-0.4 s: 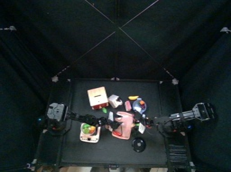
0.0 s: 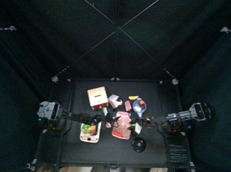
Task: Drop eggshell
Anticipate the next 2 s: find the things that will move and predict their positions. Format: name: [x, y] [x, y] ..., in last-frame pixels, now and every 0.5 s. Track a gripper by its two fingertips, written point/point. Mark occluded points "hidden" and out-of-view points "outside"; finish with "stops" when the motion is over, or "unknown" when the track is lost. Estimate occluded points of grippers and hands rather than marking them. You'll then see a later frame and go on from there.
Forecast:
brown eggshell half: [129, 126] [117, 126] [110, 127] [109, 125] [109, 124]
left gripper: [117, 121]/[121, 116] [110, 121]/[112, 116] [95, 122]/[101, 114] [93, 123]/[99, 114] [92, 123]/[98, 114]
right gripper: [129, 128]/[130, 123] [116, 128]/[117, 123] [109, 129]/[110, 124] [108, 127]/[109, 122] [108, 126]/[109, 121]

